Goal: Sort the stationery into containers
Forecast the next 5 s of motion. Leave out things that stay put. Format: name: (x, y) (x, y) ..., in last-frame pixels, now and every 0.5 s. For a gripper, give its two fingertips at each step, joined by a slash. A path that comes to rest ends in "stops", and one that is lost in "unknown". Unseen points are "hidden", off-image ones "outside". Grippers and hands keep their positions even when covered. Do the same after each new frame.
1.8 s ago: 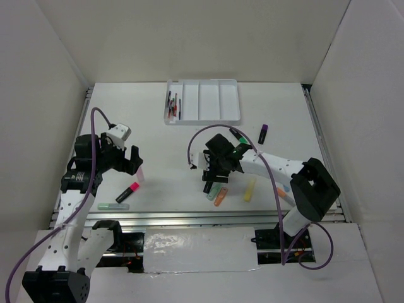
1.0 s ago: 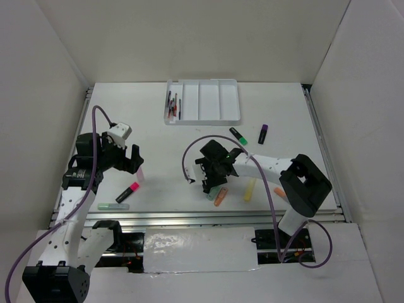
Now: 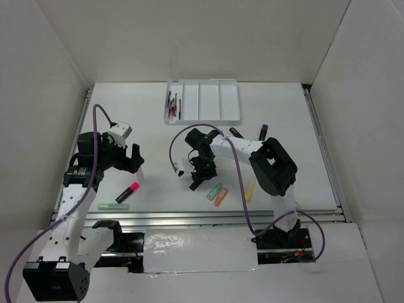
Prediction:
black highlighter with yellow cap: (199, 182) (198, 182) (198, 182) (193, 172) (196, 128) (191, 103) (190, 98) (189, 111) stops
black highlighter with pink cap: (128, 193) (128, 193) (128, 193) (128, 193) (128, 193) (128, 193) (128, 193) (128, 193) (128, 193) (128, 193) (131, 178)
robot's left gripper: (125, 151)/(143, 159) (125, 151)/(143, 159) (125, 151)/(143, 158) (124, 150)/(143, 157) (126, 149)/(144, 155) (128, 147)/(146, 151) (123, 147)/(141, 149) (118, 148)/(137, 150) (115, 166)/(130, 176) (122, 182)/(133, 192) (130, 184)/(134, 188)
robot's right gripper: (208, 179)/(204, 171) (207, 187)/(204, 173) (203, 184)/(200, 175) (198, 176)/(197, 171) (197, 129)/(200, 126) (189, 106)/(193, 105) (188, 101)/(192, 101) (183, 102)/(196, 103) (193, 100)/(204, 100) (221, 114)/(231, 115) (228, 120)/(239, 121)

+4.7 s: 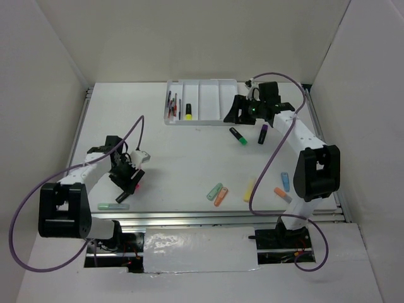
black highlighter with pink cap: (128, 193) (134, 167) (141, 148) (164, 165) (184, 181) (187, 173) (199, 144) (200, 134) (196, 126) (195, 115) (194, 103)
robot's left gripper: (124, 184)/(134, 192) (130, 182)/(134, 186) (141, 138)/(144, 144) (187, 180)/(183, 186) (190, 186)/(185, 190) (190, 187)/(185, 190) (184, 154)/(181, 174) (169, 135)/(175, 139) (187, 133)/(189, 135) (193, 133)/(194, 135) (191, 125)/(192, 125)
robot's right gripper: (225, 120)/(235, 121) (229, 122)/(239, 123) (224, 129)/(232, 130) (198, 152)/(203, 153) (183, 169)/(189, 170) (180, 172)/(180, 172) (191, 137)/(192, 137) (198, 120)/(199, 120) (196, 114)/(196, 114) (194, 117)/(194, 117) (199, 111)/(200, 113)

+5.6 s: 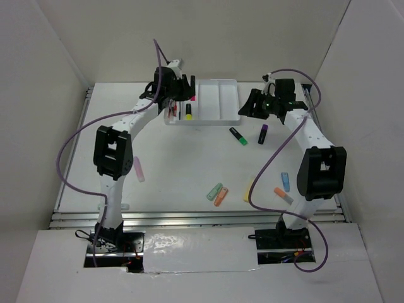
black highlighter with pink cap: (193, 88) (193, 95) (194, 102) stops
black highlighter with green cap: (238, 136) (238, 136) (237, 136) (230, 134) (216, 132) (207, 133) (203, 136) (202, 136) (197, 132) (186, 110) (182, 102)
robot's left gripper: (191, 94)/(194, 93) (188, 105)/(191, 104) (186, 106)/(194, 105) (180, 98)/(186, 96) (178, 119)/(184, 117) (191, 131)/(196, 129) (196, 133)/(202, 131) (199, 135)/(204, 133) (200, 133)/(202, 132) (183, 105)/(185, 105) (180, 100)/(182, 100)
robot's right gripper: (239, 113)/(247, 114) (242, 126)/(251, 126) (233, 138)/(243, 135) (238, 139)/(245, 137) (229, 140)/(233, 139) (204, 139)/(208, 138) (202, 141)/(206, 140) (201, 140)/(205, 139) (199, 140)/(207, 139) (228, 134)/(238, 134) (239, 135)/(249, 136)

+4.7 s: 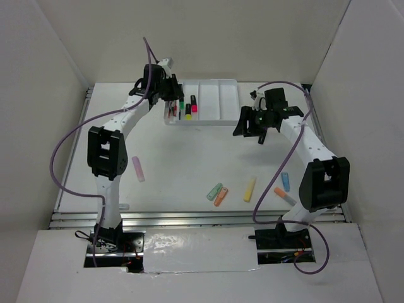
black highlighter with green cap: (181, 96) (183, 106) (191, 112) stops
black highlighter with purple cap: (263, 134) (263, 134) (263, 134) (263, 134) (260, 135) (238, 150) (222, 165) (213, 174) (211, 179) hidden (186, 93)
robot's left gripper: (180, 95)/(183, 95) (182, 104)/(185, 104) (186, 106)/(195, 106) (178, 96)/(188, 94) (170, 99)/(179, 100) (197, 140)/(198, 152) (212, 168)/(208, 176) (213, 172)/(206, 184) (213, 179)/(211, 181) (213, 170)/(212, 173) (189, 89)/(191, 89)
robot's right gripper: (233, 134)/(243, 135) (242, 134)/(252, 135) (258, 130)/(269, 133) (261, 132)/(271, 135) (259, 132)/(265, 132) (234, 144)/(237, 146) (215, 164)/(217, 165) (207, 172)/(210, 173) (205, 176)/(207, 176) (221, 144)/(227, 147) (247, 141)/(254, 144)

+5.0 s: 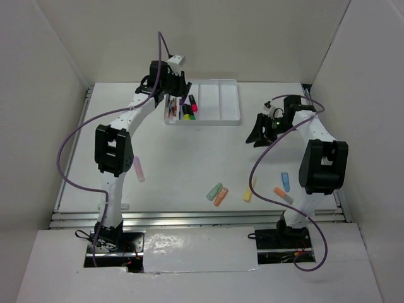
pale green translucent highlighter: (114, 206) (114, 206) (114, 206) (114, 206) (114, 206) (114, 206) (114, 206) (114, 206) (118, 194) (152, 162) (194, 157)
robot's left gripper: (187, 89)/(189, 90) (190, 88)/(192, 88) (184, 88)/(195, 89) (174, 83)/(187, 87) (152, 116)/(169, 122) (111, 158)/(122, 170) (113, 193)/(118, 209) (117, 193)/(119, 209) (122, 193)/(122, 198) (160, 158)/(162, 163) (200, 150)/(202, 154)
robot's right gripper: (247, 142)/(254, 145) (245, 143)/(252, 146) (246, 143)/(253, 146) (266, 152)/(276, 152) (273, 184)/(283, 181) (266, 182)/(276, 178) (264, 182)/(274, 178) (264, 182)/(274, 178) (264, 182)/(274, 178) (264, 182)/(274, 178) (266, 180)/(276, 176)

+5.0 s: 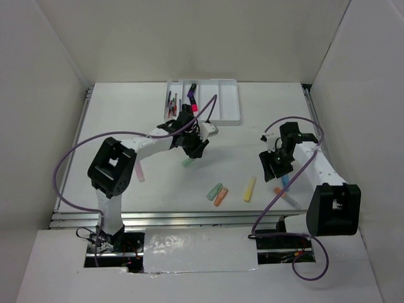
pale green translucent highlighter: (194, 157) (201, 149) hidden (205, 141) (216, 96) hidden hidden (206, 107) stops
robot's left gripper: (198, 152)/(201, 156) (201, 144)/(209, 152) (193, 150)/(200, 157) (193, 154)/(196, 157) (214, 104)/(218, 105) (204, 110)/(208, 110) (202, 108)/(213, 109) (179, 98)/(192, 97) (137, 130)/(149, 141) (131, 153)/(123, 169) (146, 157)/(137, 169)
robot's right gripper: (266, 180)/(276, 177) (268, 178)/(278, 175) (268, 177)/(278, 173) (268, 176)/(278, 173) (268, 176)/(278, 173) (267, 177)/(277, 175) (266, 174)/(276, 172) (268, 171)/(278, 169) (268, 169)/(279, 166) (268, 170)/(279, 167) (268, 172)/(279, 170)

